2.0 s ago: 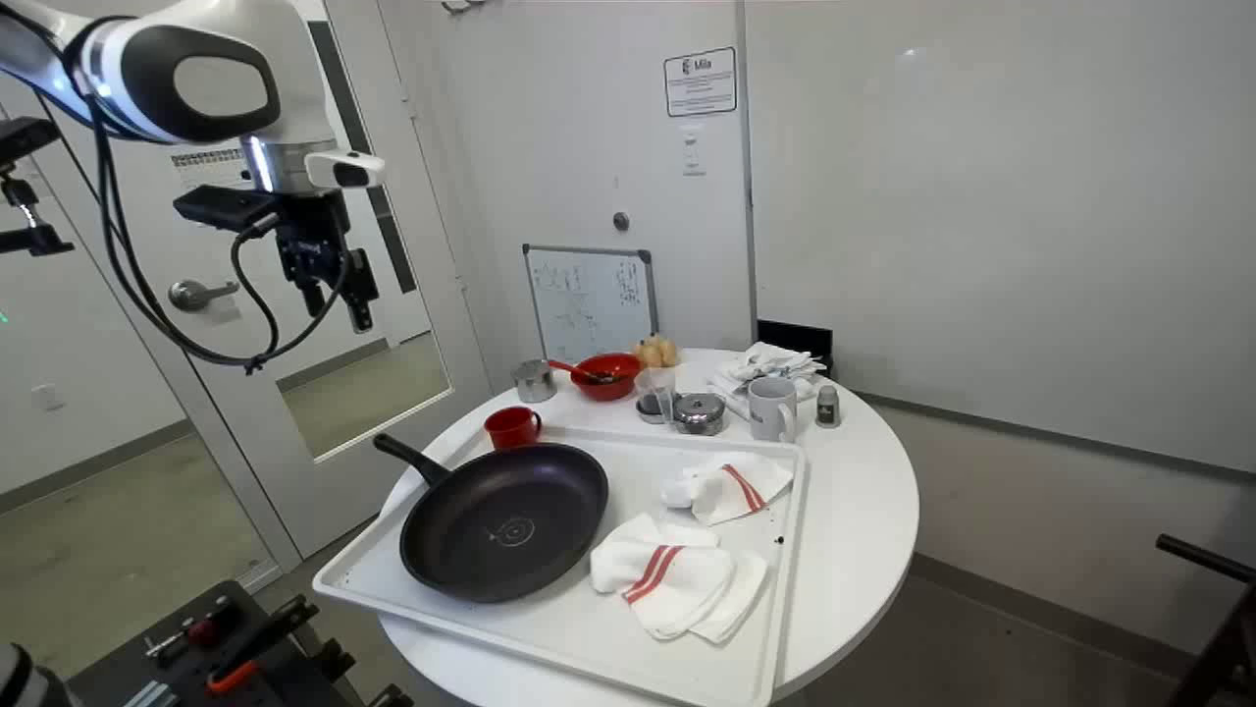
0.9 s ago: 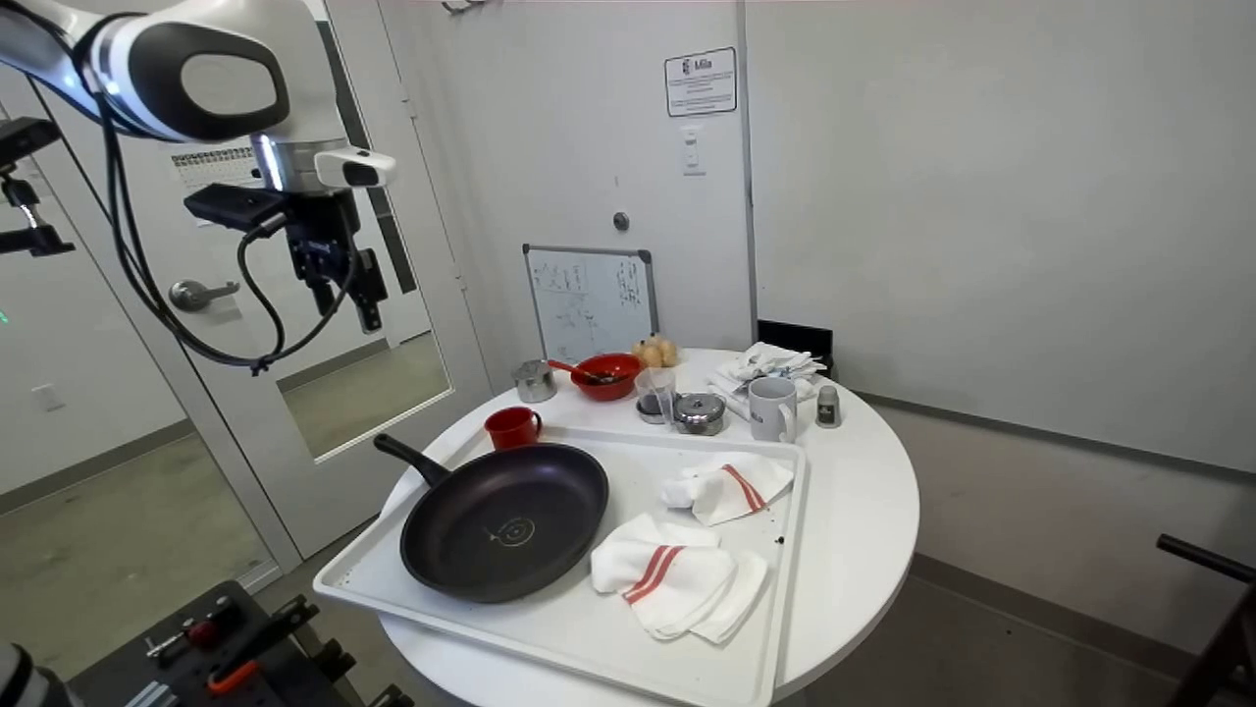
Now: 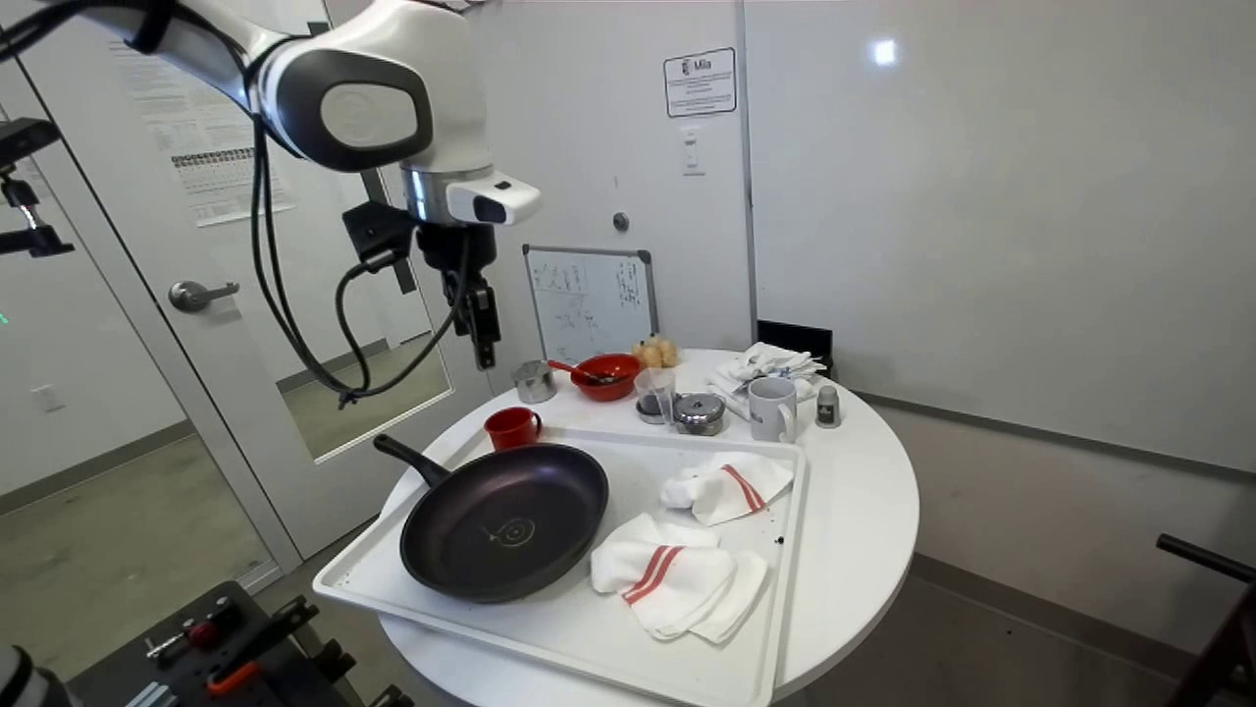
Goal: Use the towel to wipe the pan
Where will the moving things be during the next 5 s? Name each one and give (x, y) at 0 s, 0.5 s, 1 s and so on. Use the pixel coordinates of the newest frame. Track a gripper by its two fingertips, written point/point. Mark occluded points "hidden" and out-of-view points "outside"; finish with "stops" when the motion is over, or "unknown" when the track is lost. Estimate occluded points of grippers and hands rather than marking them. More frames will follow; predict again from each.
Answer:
gripper: (489, 367)/(468, 336) (547, 391)/(538, 357) (580, 419)/(579, 383) (614, 427)/(611, 394) (656, 428)/(644, 397) (680, 431)/(662, 400) (681, 434)/(663, 403) (702, 447)/(683, 418) (734, 462)/(708, 433) (740, 467)/(710, 438) (729, 484)/(700, 453)

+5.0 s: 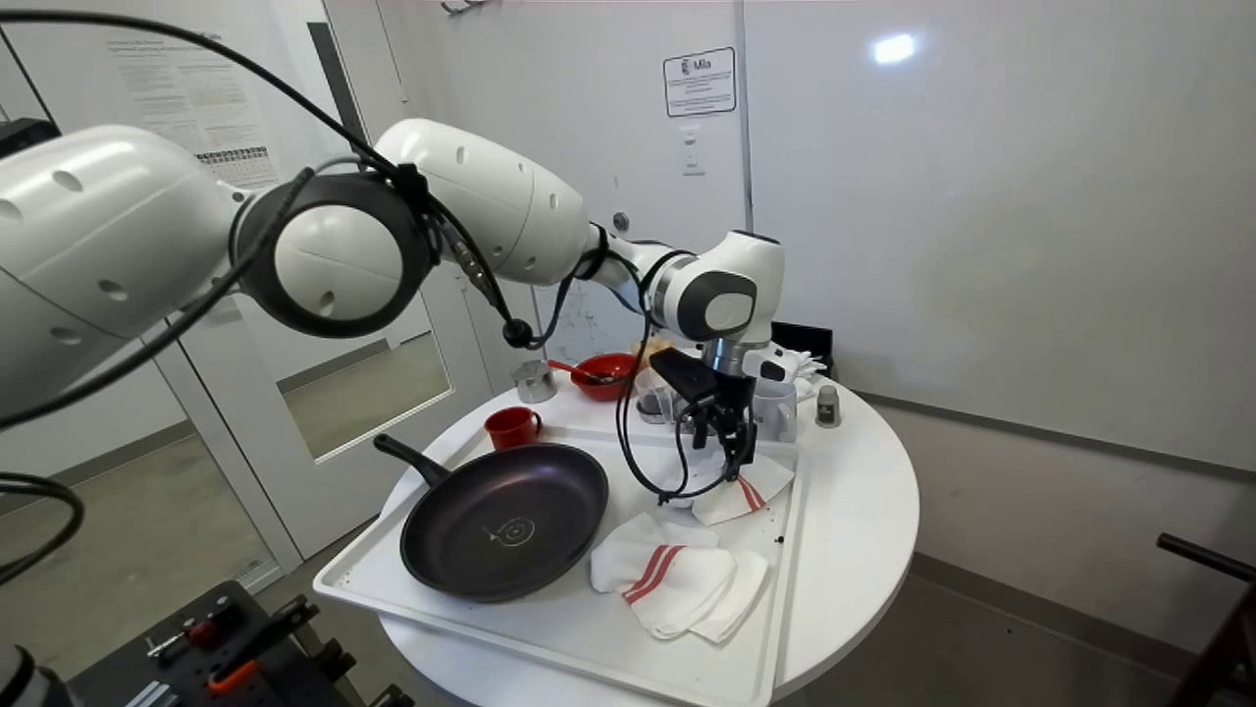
crumpled white towel with red stripes: (728, 487) (728, 487) (728, 487) (729, 487) (733, 486) (744, 463) (754, 405) (742, 379) (721, 388) (699, 400) (671, 413)
gripper: (729, 484)/(700, 453) (732, 498)/(705, 467) (725, 507)/(701, 475) (718, 512)/(699, 487) (713, 506)/(708, 500) (725, 484)/(721, 479) (751, 410)/(746, 405) (734, 390)/(729, 386) (715, 402)/(710, 399) (684, 417)/(679, 413) (657, 428)/(653, 424)

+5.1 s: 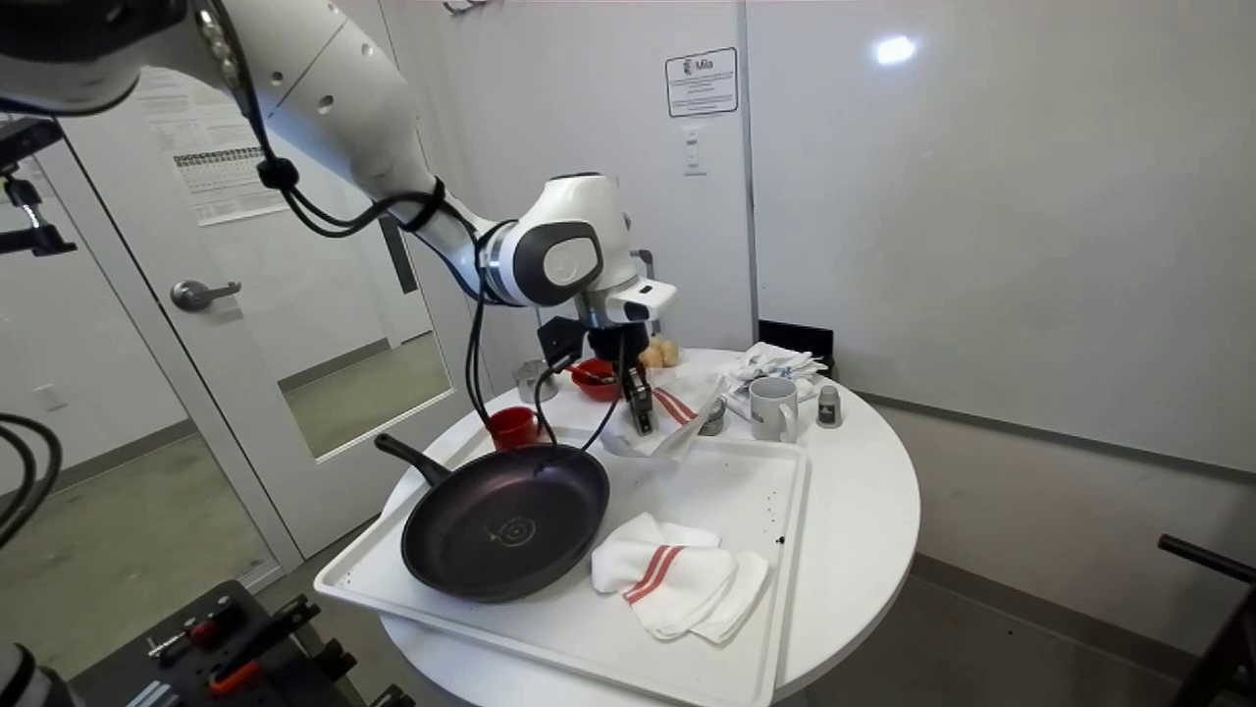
crumpled white towel with red stripes: (663, 416) (654, 418) (628, 425) (582, 442) (538, 467) (516, 488) (522, 494) (530, 500) (537, 504) (527, 501) (497, 491)
gripper: (648, 432)/(645, 428) (642, 434)/(639, 429) (614, 440)/(610, 435) (568, 460)/(564, 456) (528, 482)/(523, 478) (506, 503)/(501, 499) (521, 519)/(516, 515) (529, 527)/(524, 522) (529, 527)/(524, 522) (520, 522)/(514, 518) (481, 510)/(475, 508)

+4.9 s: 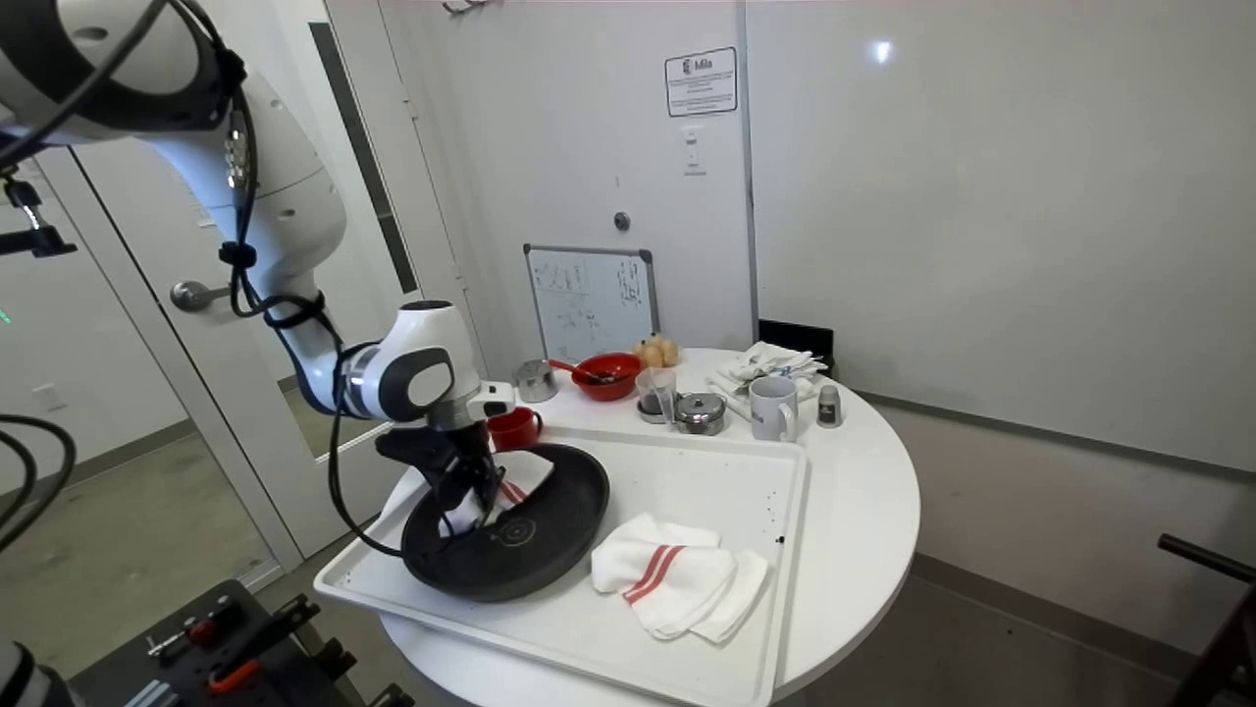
crumpled white towel with red stripes: (496, 491) (498, 491) (527, 501) (554, 514) (547, 523) (524, 531) (501, 540) (511, 543) (533, 545) (553, 535) (551, 511)
gripper: (486, 511)/(480, 509) (476, 510)/(469, 508) (516, 521)/(510, 519) (549, 543)/(545, 539) (533, 539)/(527, 536) (481, 544)/(475, 542) (478, 558)/(472, 555) (500, 587)/(496, 584) (512, 587)/(509, 584) (547, 561)/(542, 557) (550, 533)/(544, 530)

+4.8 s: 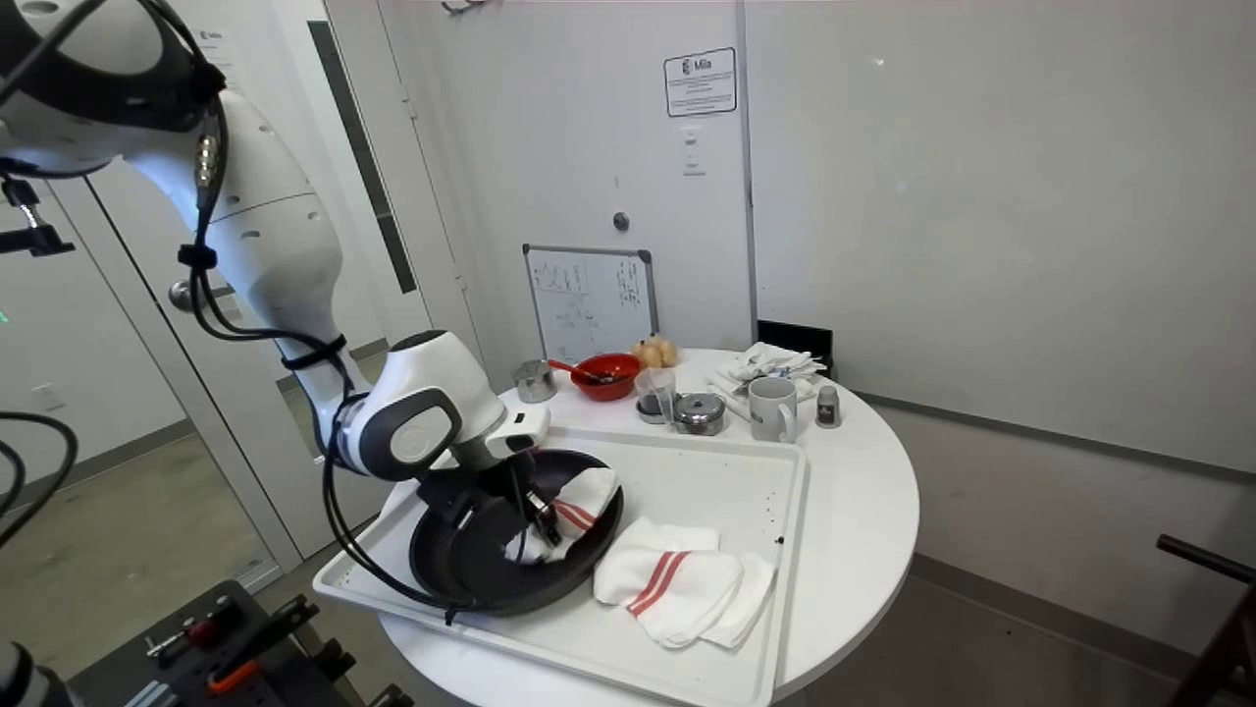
crumpled white towel with red stripes: (563, 517) (534, 504) (495, 522) (490, 537) (508, 520) (524, 487) (543, 453) (581, 423) (627, 399) (676, 394) (691, 418)
gripper: (556, 542)/(551, 539) (528, 527)/(522, 525) (485, 546)/(479, 544) (476, 567)/(470, 564) (500, 541)/(495, 537) (523, 492)/(517, 488) (524, 476)/(519, 472) (543, 462)/(537, 458) (611, 415)/(606, 410) (657, 409)/(652, 405) (672, 433)/(667, 428)

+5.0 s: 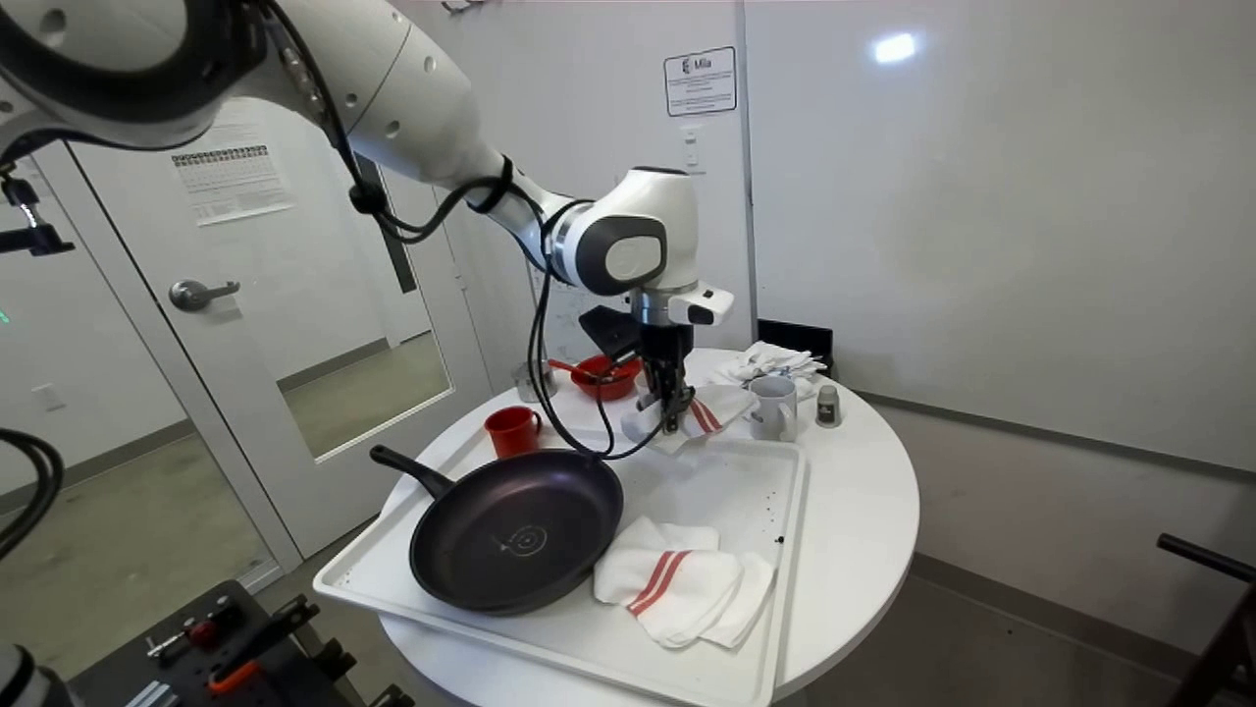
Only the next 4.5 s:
crumpled white towel with red stripes: (691, 418) (694, 431) (691, 448) (687, 464) (686, 477) (685, 490) stops
gripper: (672, 433)/(667, 428) (675, 447)/(671, 442) (687, 461)/(680, 458) (692, 475)/(682, 475) (686, 494)/(676, 495) (687, 504)/(675, 505) (705, 495)/(662, 501) (720, 478)/(663, 488) (719, 425)/(663, 435) (666, 379)/(617, 377)

